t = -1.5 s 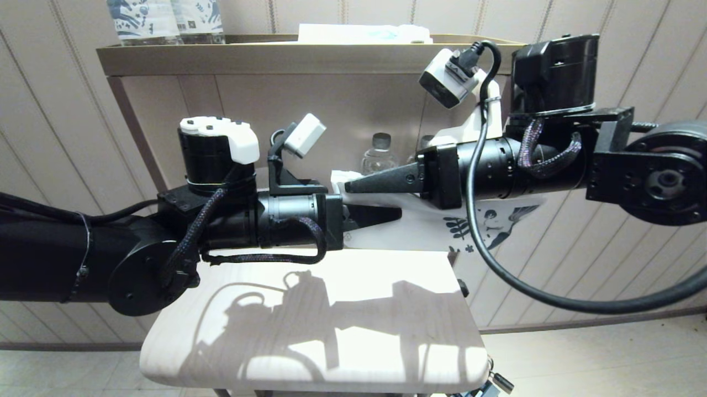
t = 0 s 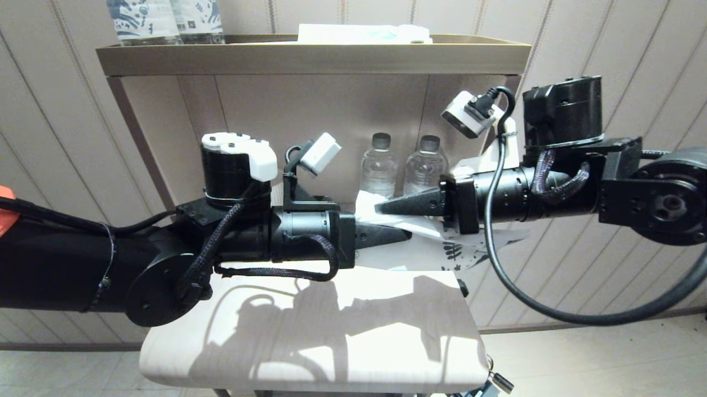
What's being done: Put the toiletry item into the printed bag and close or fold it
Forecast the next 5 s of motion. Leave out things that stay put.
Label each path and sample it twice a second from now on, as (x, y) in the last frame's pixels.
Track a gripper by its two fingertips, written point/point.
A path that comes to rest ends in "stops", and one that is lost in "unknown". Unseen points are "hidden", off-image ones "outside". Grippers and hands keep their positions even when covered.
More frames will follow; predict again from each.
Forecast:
white printed zip bag: (433, 235) (431, 235) (428, 235) (426, 233) (410, 267) (400, 286) stops
robot's left gripper: (399, 222)/(400, 222) (399, 223)/(400, 223) (402, 231)/(403, 231) (402, 222)/(403, 222) (389, 261)/(390, 261) (377, 276)/(378, 277) stops
robot's right gripper: (394, 202)/(394, 202) (407, 202)/(408, 202) (415, 190)/(415, 190) (424, 179)/(424, 178) (411, 166)/(411, 165) (389, 201)/(390, 200) (370, 210)/(383, 198) (347, 236)/(369, 210) (338, 240)/(365, 211) (330, 238)/(359, 207) (330, 245)/(359, 213)

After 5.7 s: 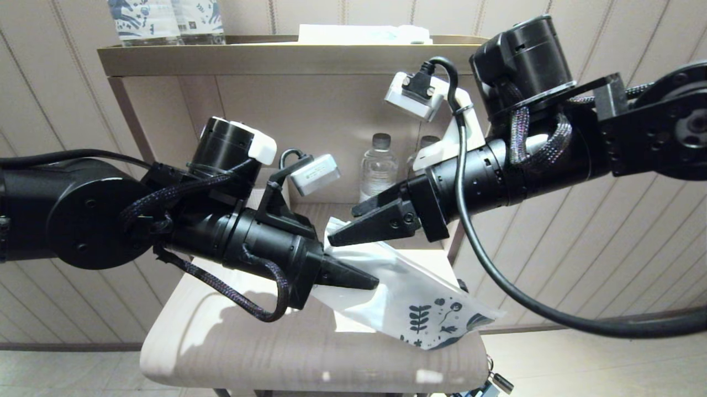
white printed zip bag: (399, 288) (398, 287) (396, 287) (396, 291) (398, 288) (402, 277) (402, 270) (406, 265) (390, 268) (382, 268) (379, 267)
robot's left gripper: (379, 280)/(380, 281) (379, 280)/(380, 281) (380, 280)/(381, 281) (380, 282)/(381, 283) (381, 280)/(382, 281) (385, 267)/(386, 268) (387, 252)/(396, 259) (379, 239)/(404, 258) (372, 229)/(402, 242) (338, 224)/(354, 235) (348, 221)/(352, 233)
robot's right gripper: (326, 243)/(353, 213) (342, 232)/(344, 230) (345, 241)/(346, 239) (359, 244)/(360, 242) (372, 255)/(374, 252) (369, 243)/(371, 240) (352, 222)/(354, 220) (345, 219)/(346, 218) (343, 207)/(344, 206) stops

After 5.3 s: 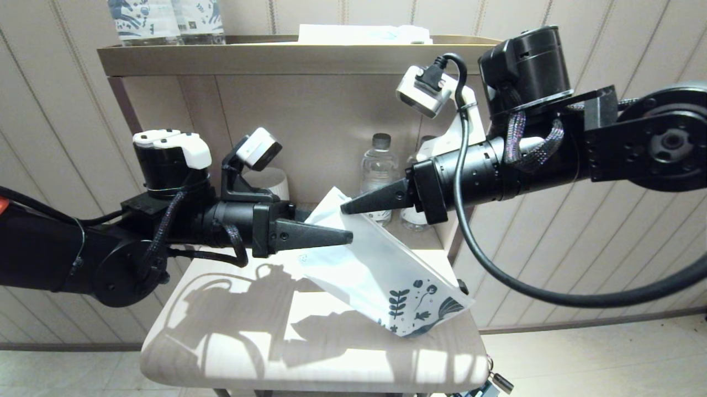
white printed zip bag: (378, 266) (376, 259) (377, 258) (381, 258) (386, 251) (388, 253) (389, 259) (390, 264) (385, 269) (382, 280) (383, 288)
robot's left gripper: (349, 220)/(352, 233) (352, 219)/(356, 230) (353, 220)/(358, 230) (358, 219)/(365, 227) (365, 224)/(365, 224) (364, 225)/(364, 225) (364, 226)/(364, 226) (364, 231)/(364, 231) (362, 233)/(363, 240) (346, 206)/(341, 205) (329, 130)/(315, 107)
robot's right gripper: (342, 209)/(344, 208) (340, 206)/(342, 205) (339, 202)/(340, 201) (337, 202)/(338, 201) (333, 203)/(335, 202) (337, 215)/(339, 214) (356, 222)/(358, 221) (354, 218)/(356, 217) (349, 207)/(350, 206) (348, 218)/(349, 217) (356, 222)/(358, 221)

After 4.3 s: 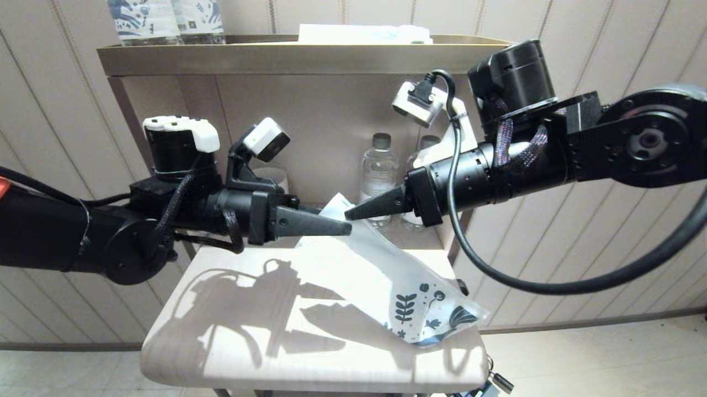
white printed zip bag: (381, 277) (383, 286) (380, 287) (375, 286) (361, 279) (349, 269) (336, 275) (342, 277) (336, 273) (329, 268) (322, 270)
robot's left gripper: (353, 218)/(350, 224) (345, 174)/(336, 164) (298, 109)/(275, 63) (271, 73)/outside (224, 87)/(224, 94) (293, 171)/(293, 226) (316, 195)/(318, 241) (320, 214)/(326, 261) (296, 204)/(310, 264) (305, 209)/(320, 275) (318, 207)/(341, 275)
robot's right gripper: (347, 215)/(348, 214) (357, 225)/(358, 224) (352, 222)/(353, 221) (346, 224)/(348, 223) (337, 223)/(339, 222) (332, 213)/(334, 211) (310, 217)/(312, 215) (313, 216)/(315, 214) (313, 218)/(315, 216) (305, 204)/(308, 202) (295, 192)/(298, 191)

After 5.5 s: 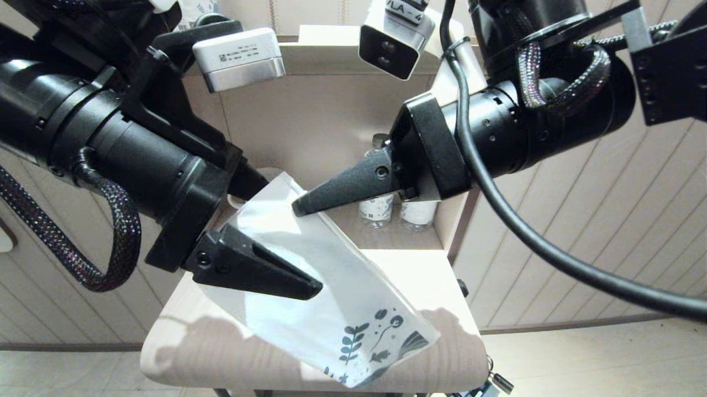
white printed zip bag: (315, 287) (326, 266) (345, 276) (349, 281) (349, 282) (348, 264) (353, 259) (348, 262) (344, 259) stops
robot's left gripper: (304, 213)/(322, 291) (305, 206)/(327, 279) (338, 209)/(361, 276) (330, 209)/(353, 276) (329, 202)/(355, 265) (337, 206)/(352, 240) (346, 222)/(346, 223) (341, 232)/(341, 234) stops
robot's right gripper: (290, 212)/(292, 211) (306, 210)/(308, 209) (307, 214)/(309, 213) (306, 212)/(309, 211) (306, 212)/(308, 211) (306, 211)/(309, 210) (307, 211)/(309, 210) (320, 230)/(322, 229) (342, 246)/(344, 245) (392, 271)/(393, 269) (438, 288)/(439, 286)

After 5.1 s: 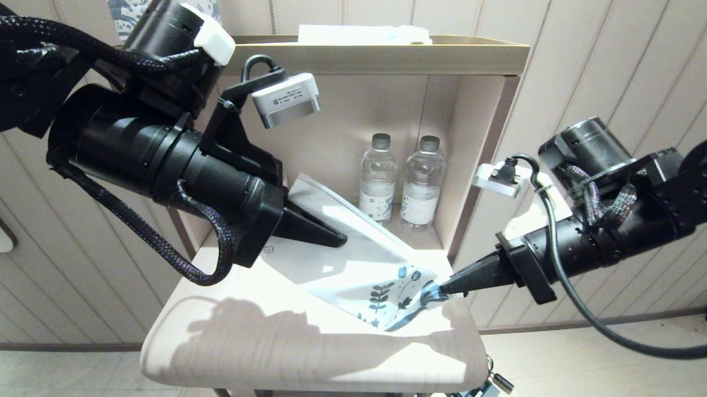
white printed zip bag: (344, 259) (362, 246) (367, 233) (370, 238) (370, 246) (367, 249) (366, 269) (366, 287) stops
robot's left gripper: (342, 233)/(342, 235) (354, 230)/(354, 231) (357, 210)/(358, 211) (354, 217)/(355, 218) (351, 220)/(352, 221) (349, 223)/(350, 224) (334, 203)/(352, 220) (313, 209)/(314, 210) (174, 217)/(175, 218) outside outside
robot's right gripper: (446, 292)/(447, 290) (445, 283)/(445, 281) (414, 247)/(415, 245) (405, 255)/(419, 243) (429, 254)/(444, 238) (473, 262)/(490, 238) (477, 256)/(495, 230) (480, 253)/(498, 227) (565, 244)/(584, 230) (700, 320)/(701, 320) outside

